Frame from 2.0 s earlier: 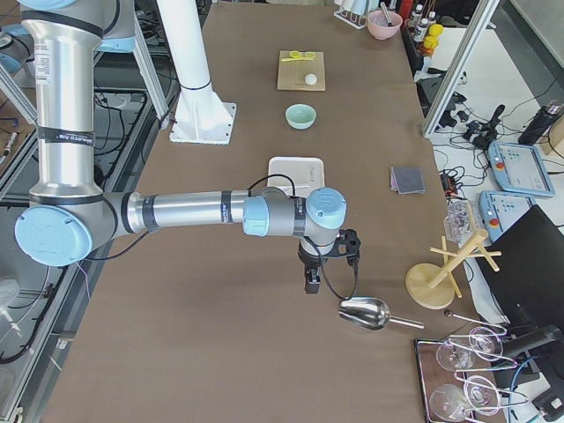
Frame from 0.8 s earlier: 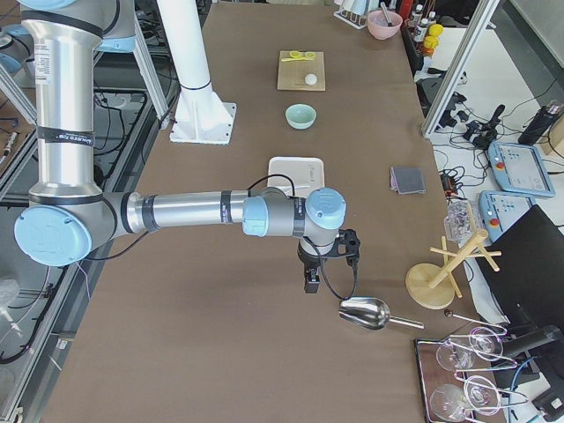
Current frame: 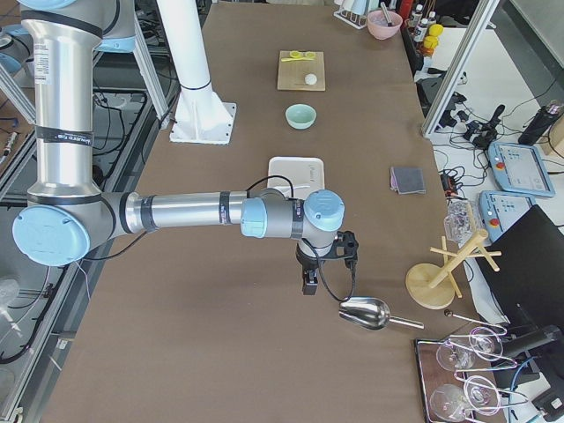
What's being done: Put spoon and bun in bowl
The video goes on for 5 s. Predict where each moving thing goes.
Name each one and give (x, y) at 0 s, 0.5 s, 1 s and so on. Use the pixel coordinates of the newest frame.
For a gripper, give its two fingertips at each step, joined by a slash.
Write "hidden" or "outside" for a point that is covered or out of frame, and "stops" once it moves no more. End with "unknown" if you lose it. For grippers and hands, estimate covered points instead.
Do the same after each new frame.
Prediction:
white spoon: (289, 188) (289, 188) (289, 188) (289, 188) (289, 188) (289, 188) (290, 187) (291, 185) (292, 184) (294, 177) (300, 160)
robot's left gripper: outside outside (336, 8)/(329, 16) (336, 29)/(331, 36) (331, 39)/(325, 45) (328, 45)/(323, 50) (328, 46)/(322, 51) (328, 46)/(322, 51) (328, 46)/(322, 52) (326, 49)/(320, 54) (316, 62)/(310, 69)
robot's right gripper: (305, 259)/(306, 289) (309, 250)/(312, 280) (321, 210)/(326, 237) (318, 187)/(326, 211) (307, 176)/(313, 198) (298, 171)/(305, 189) (294, 177)/(302, 192) (294, 183)/(298, 193) (295, 187)/(296, 190) (303, 176)/(304, 179) (311, 161)/(312, 165)

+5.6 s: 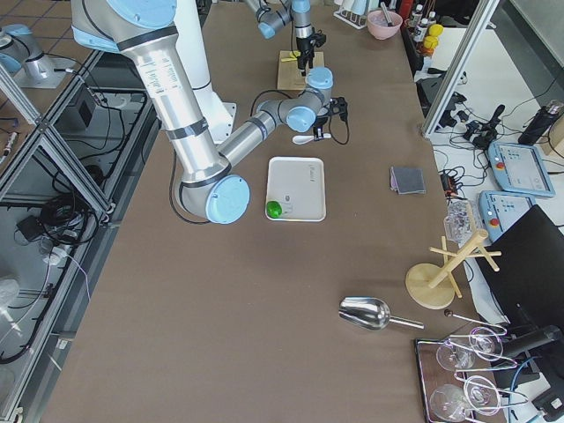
white spoon: (308, 138) (303, 129) (299, 120) (295, 112) (296, 109) (299, 110) (303, 111) (306, 113) (308, 116) hidden hidden
robot's left gripper: (309, 71)/(303, 78) (309, 73)/(303, 80) (311, 77)/(308, 81) (317, 68)/(317, 68) (321, 63)/(320, 64) (321, 64)/(321, 64) (322, 66)/(322, 66) (322, 66)/(322, 66) (323, 68)/(323, 68) (309, 93)/(309, 93) (298, 103)/(297, 103)
robot's right gripper: (316, 138)/(316, 141) (310, 125)/(311, 128) (305, 117)/(306, 120) (304, 107)/(305, 110) (299, 108)/(299, 111) (299, 105)/(298, 108) (310, 109)/(310, 112) (313, 108)/(313, 112) (316, 101)/(315, 114) (317, 111)/(317, 129) (316, 136)/(319, 154)

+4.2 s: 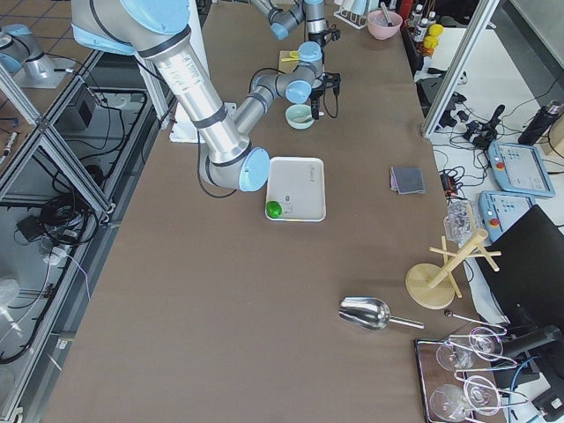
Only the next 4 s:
robot's left gripper: (320, 76)/(320, 76) (303, 99)/(302, 99) (298, 104)/(298, 105) (306, 97)/(303, 102) (333, 57)/(327, 65) (343, 3)/(338, 13) outside outside outside
robot's right gripper: (317, 100)/(316, 117) (318, 122)/(319, 140) (314, 142)/(319, 160) (317, 153)/(321, 172) (316, 186)/(321, 206) (304, 242)/(310, 267) (298, 273)/(301, 302) (300, 265)/(301, 295) (298, 253)/(297, 283)

